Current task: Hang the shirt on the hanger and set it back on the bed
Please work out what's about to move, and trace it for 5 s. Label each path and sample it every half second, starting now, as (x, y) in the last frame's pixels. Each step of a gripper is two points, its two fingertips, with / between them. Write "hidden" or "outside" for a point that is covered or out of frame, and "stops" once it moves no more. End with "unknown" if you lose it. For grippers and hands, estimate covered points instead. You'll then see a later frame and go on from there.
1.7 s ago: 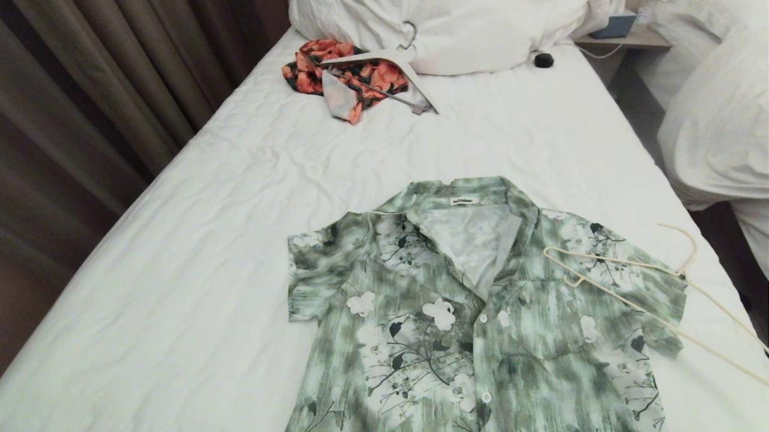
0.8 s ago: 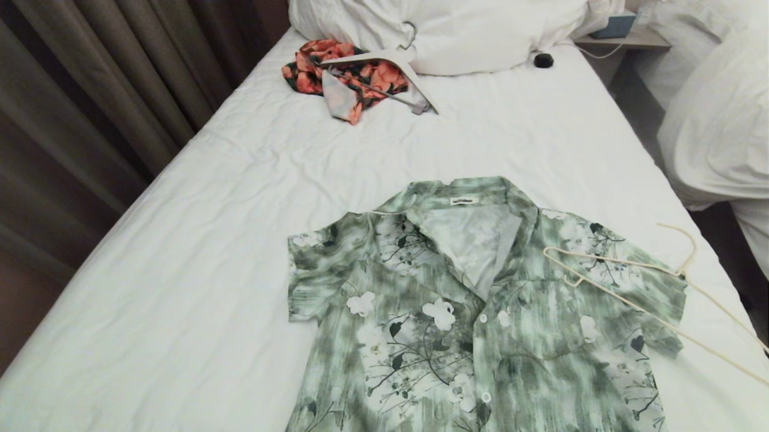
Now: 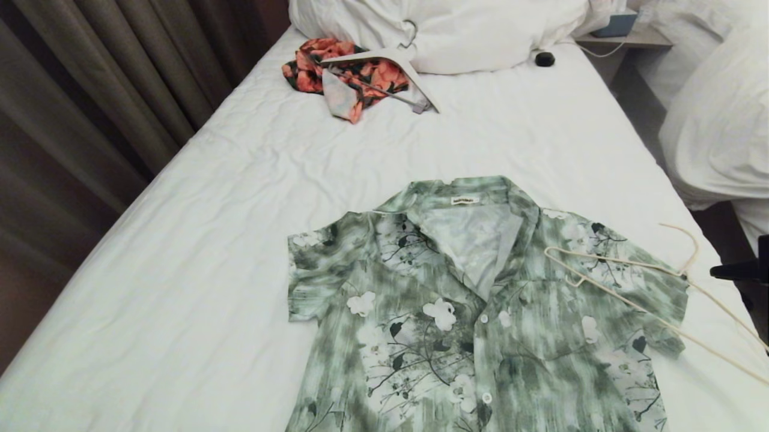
cream wire hanger: (667, 300) (667, 300) (667, 300) (667, 300) (667, 300) (667, 300) (663, 301) (661, 302) (662, 301) (663, 294) (673, 283)
robot's right gripper: (715, 275)/(716, 275) (725, 287)/(726, 287) (737, 308)/(738, 308) (733, 310)/(739, 323) (737, 289)/(743, 315) (713, 282)/(713, 312) (692, 280)/(689, 313) (685, 288)/(683, 321) (689, 283)/(683, 316) (688, 287)/(684, 308) (702, 300)/(702, 301)

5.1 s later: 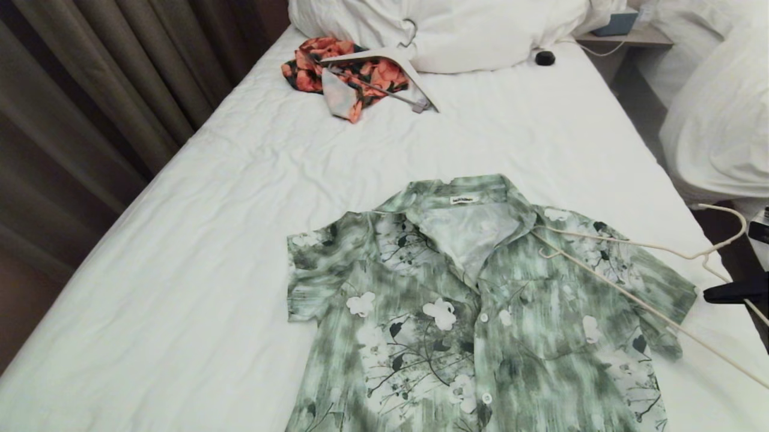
cream wire hanger: (674, 281) (686, 283) (690, 265) (690, 240) (672, 234) (648, 240) (632, 242) (625, 240) (621, 219) (658, 177) (667, 135)
robot's left gripper: outside outside outside outside outside outside outside outside outside (153, 386)/(154, 387) (314, 283)/(315, 283)
robot's right gripper: (707, 302)/(707, 303) (728, 311)/(728, 312) (737, 291)/(737, 291) (752, 266)/(752, 265) (753, 264)/(751, 263) (713, 282)/(711, 279) (681, 258)/(680, 256) (681, 271)/(680, 268) (682, 242)/(681, 239) (714, 207)/(714, 205) (719, 160)/(718, 159)

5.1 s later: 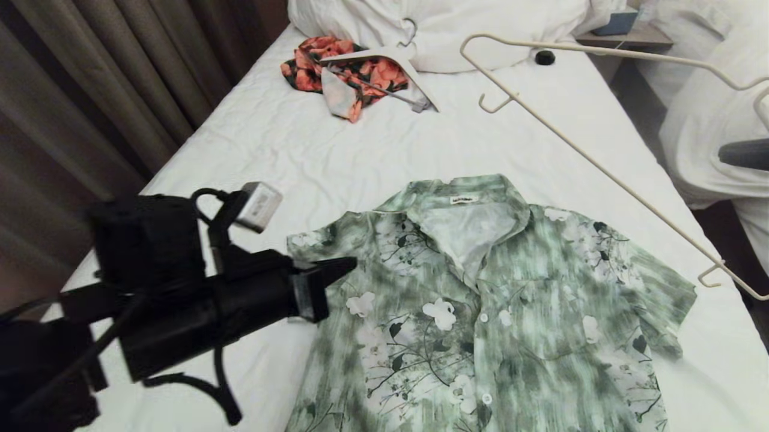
green floral shirt: (483, 313) (483, 313) (483, 313) (483, 313) (483, 313) (481, 312) (477, 307) (470, 302) (460, 297) (459, 295) (465, 296)
cream wire hanger: (668, 124) (662, 129) (656, 134) (656, 138) (654, 142) (635, 152) (610, 170) (605, 199) (609, 220) (578, 233) (540, 232)
robot's left gripper: (354, 264)/(354, 264) (426, 250)/(427, 250) (410, 225)/(437, 226) (405, 227)/(446, 229) (405, 226)/(443, 227) (422, 215)/(424, 215) (415, 203)/(417, 203) (393, 184)/(395, 183) (380, 169)/(383, 168) (382, 159)/(384, 158) (419, 152)/(422, 152)
robot's right gripper: (719, 156)/(718, 155) (702, 164)/(702, 163) (697, 164)/(696, 163) (696, 165)/(696, 164) (693, 169)/(693, 168) (674, 177)/(674, 176) (631, 189)/(631, 188) (619, 211)/(619, 210) (627, 236)/(627, 235) (592, 247)/(592, 246) (559, 245)/(559, 244)

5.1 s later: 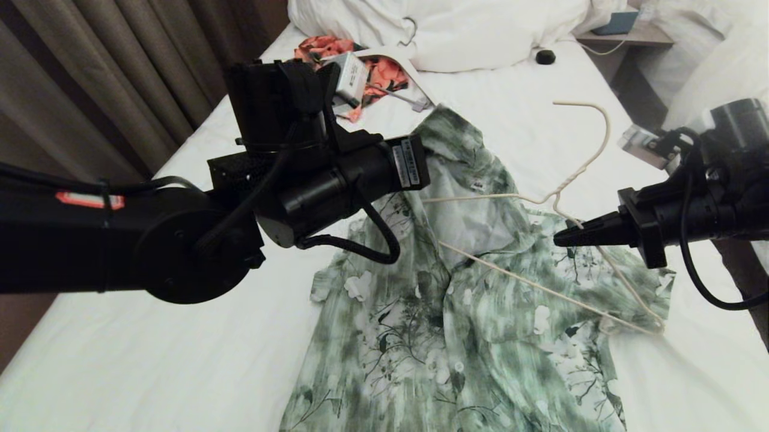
green floral shirt: (466, 296) (472, 295) (474, 289) (476, 284) (478, 277) (478, 276) (476, 278) (467, 282) (451, 288) (445, 297) (443, 303)
cream wire hanger: (535, 232) (518, 214) (514, 192) (521, 178) (523, 165) (523, 163) (522, 166) (508, 172) (482, 185) (467, 200) (459, 206)
robot's left gripper: (424, 150)/(426, 150) (463, 140)/(466, 140) (519, 155)/(523, 154) (569, 183)/(574, 183) (609, 214)/(628, 216) (557, 248)/(652, 273) (476, 320)/(572, 374) (392, 326)/(393, 327) (192, 318)/(193, 319) (56, 270)/(57, 272) (152, 183)/(180, 227)
robot's right gripper: (556, 243)/(556, 242) (540, 230)/(540, 229) (531, 208)/(531, 207) (541, 205)/(541, 203) (548, 200)/(547, 199) (550, 195)/(550, 193) (557, 188)/(557, 187) (551, 192)/(550, 191) (505, 205)/(504, 203) (501, 226)/(500, 224) (491, 217)/(490, 215)

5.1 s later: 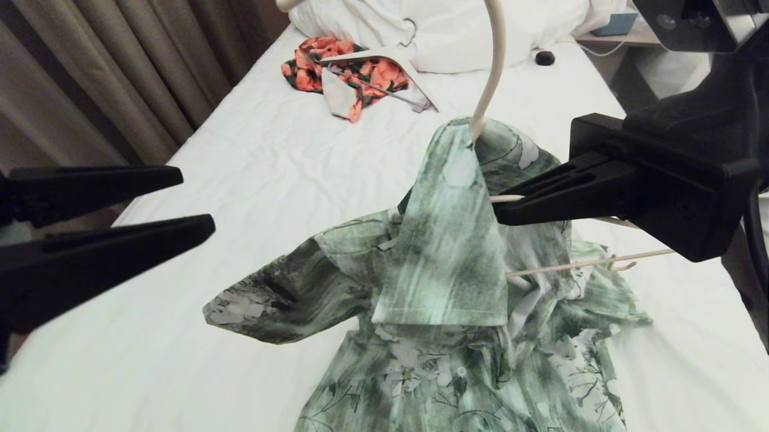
green floral shirt: (442, 304) (442, 304) (441, 301) (441, 303) (440, 309) (439, 315) (439, 322) (438, 322) (436, 331) (437, 332) (435, 318)
cream wire hanger: (457, 204) (452, 203) (449, 199) (445, 201) (447, 205) (451, 209) (454, 214) (458, 213) (445, 235) (431, 226) (426, 201)
robot's left gripper: (176, 178)/(210, 231) (237, 204)/(286, 279) (297, 196)/(360, 269) (336, 200)/(405, 277) (366, 197)/(438, 267) (387, 207)/(429, 247) (408, 224)/(415, 232) (415, 224)/(422, 230) (416, 225)/(420, 229) (418, 233)/(422, 237) (420, 209)/(424, 213)
robot's right gripper: (490, 217)/(489, 214) (486, 215)/(484, 213) (486, 204)/(484, 202) (484, 206)/(482, 204) (483, 206)/(482, 204) (483, 204)/(482, 202) (486, 201)/(484, 198) (486, 193)/(480, 185) (539, 223)/(513, 181) (661, 138)/(632, 123) (659, 148)/(659, 148)

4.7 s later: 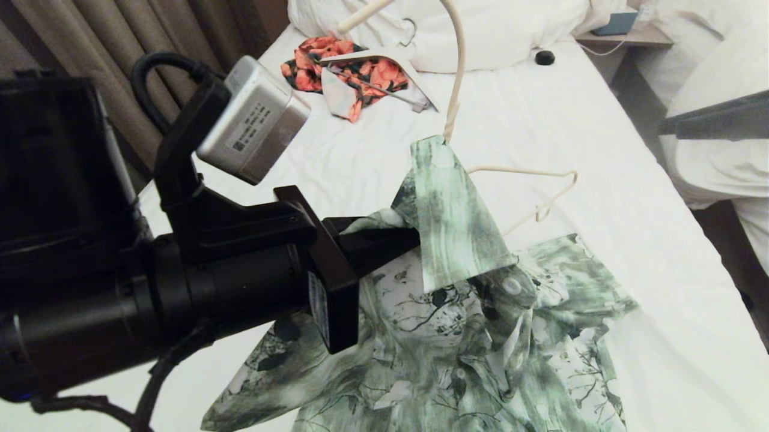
green floral shirt: (437, 331) (434, 311) (417, 259) (404, 240) (394, 227) (389, 220) (387, 216) (387, 216) (388, 213) (387, 207) (380, 200)
cream wire hanger: (428, 223) (425, 189) (421, 115) (414, 77) (407, 50) (402, 35) (400, 28) (400, 28) (400, 23) (396, 14) (389, 6)
robot's left gripper: (419, 228)/(423, 232) (420, 194)/(425, 198) (414, 117)/(419, 120) (404, 71)/(409, 73) (399, 51)/(405, 52) (395, 47)/(401, 48) (390, 32)/(396, 33) (390, 32)/(395, 33) (389, 27)/(394, 28) (381, 8)/(387, 9) outside
robot's right gripper: (673, 134)/(655, 129) (650, 180)/(650, 181) (608, 248)/(609, 248) (560, 245)/(566, 248) (509, 229)/(527, 243) (490, 199)/(504, 227) (484, 205)/(491, 222) (485, 209)/(485, 210) (488, 202)/(493, 215) (480, 198)/(492, 227) (468, 183)/(482, 220)

